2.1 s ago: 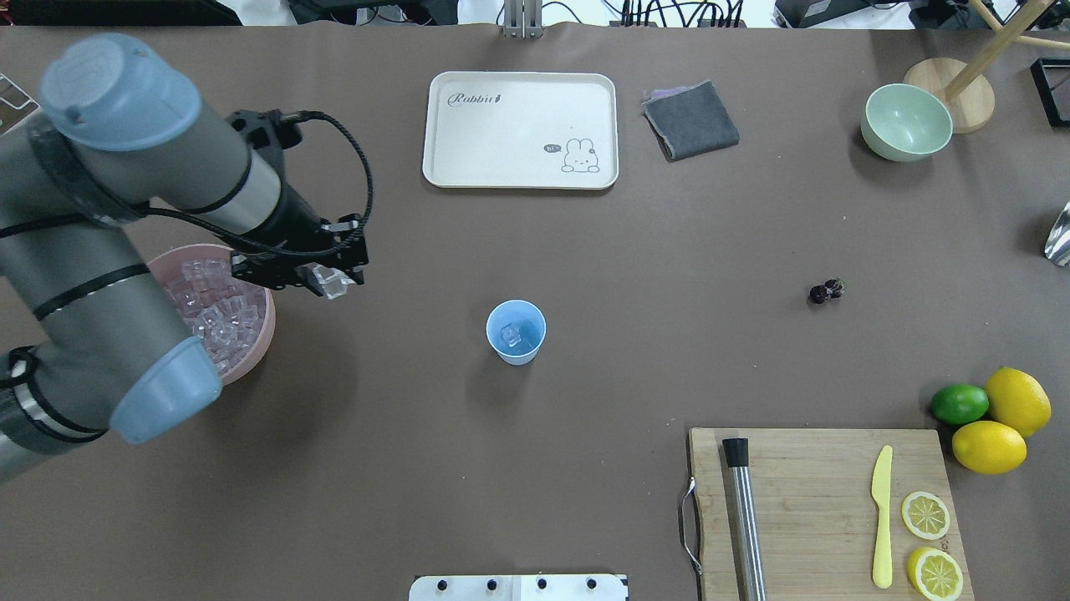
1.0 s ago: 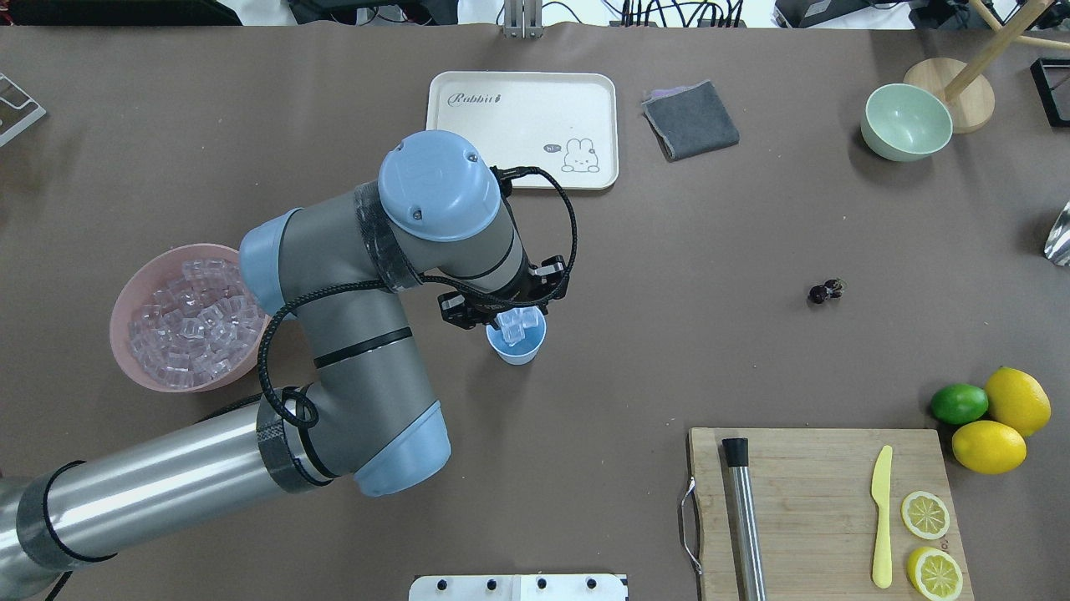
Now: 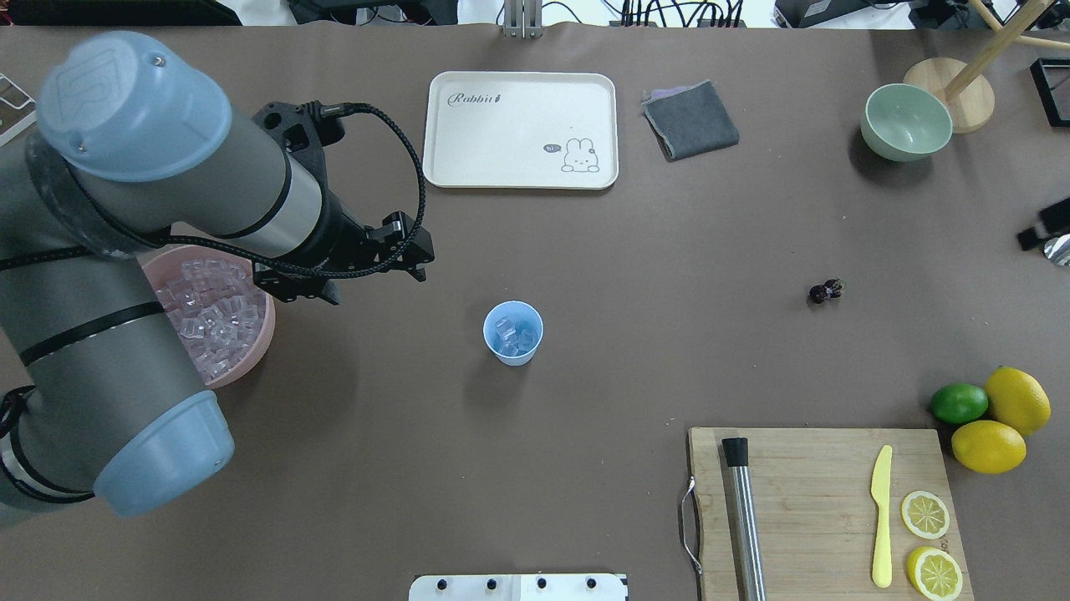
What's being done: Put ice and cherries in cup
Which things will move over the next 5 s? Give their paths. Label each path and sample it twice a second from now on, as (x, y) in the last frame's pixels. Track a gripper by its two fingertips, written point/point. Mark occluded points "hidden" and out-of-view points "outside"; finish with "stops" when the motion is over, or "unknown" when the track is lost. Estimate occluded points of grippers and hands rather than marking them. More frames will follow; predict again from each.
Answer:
pair of dark cherries: (826, 292) (826, 292) (826, 292) (826, 292) (826, 292) (826, 292) (827, 294) (814, 293) (758, 266) (637, 248) (560, 273)
robot's left gripper: (336, 296)/(413, 275) (326, 296)/(404, 275) (329, 296)/(406, 275) (329, 293)/(406, 271) (325, 282)/(404, 258) (326, 278)/(405, 254) (324, 279)/(403, 254) (320, 278)/(400, 253) (282, 255)/(366, 231) (212, 233)/(300, 226) (182, 229)/(268, 228)
robot's right gripper: (979, 241)/(1038, 237) (815, 265)/(871, 252) (815, 284)/(862, 277) (817, 267)/(862, 279) (822, 256)/(859, 276) (819, 265)/(847, 283) (833, 285)/(853, 298) (838, 293)/(839, 294) (776, 258)/(777, 259) (648, 224)/(649, 225) (569, 272)/(571, 273)

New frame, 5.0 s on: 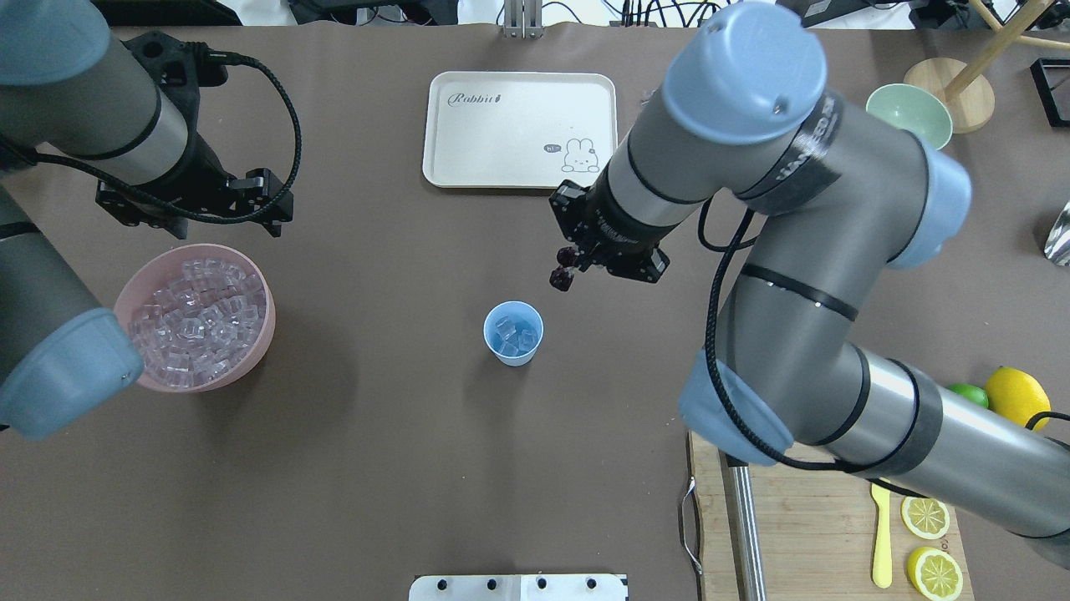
pair of dark cherries: (565, 269) (521, 311) (518, 311) (514, 314) (511, 325) stops
robot's left gripper: (185, 230)/(272, 229) (170, 231)/(256, 229) (168, 232)/(255, 230) (168, 232)/(254, 230) (171, 231)/(257, 228) (113, 179)/(201, 180) outside outside outside stops
robot's right gripper: (575, 265)/(576, 266) (532, 298)/(533, 298) (531, 300)/(532, 301) (527, 298)/(530, 300) (518, 275)/(555, 299) (701, 200)/(749, 220) (1005, 187)/outside outside outside outside outside

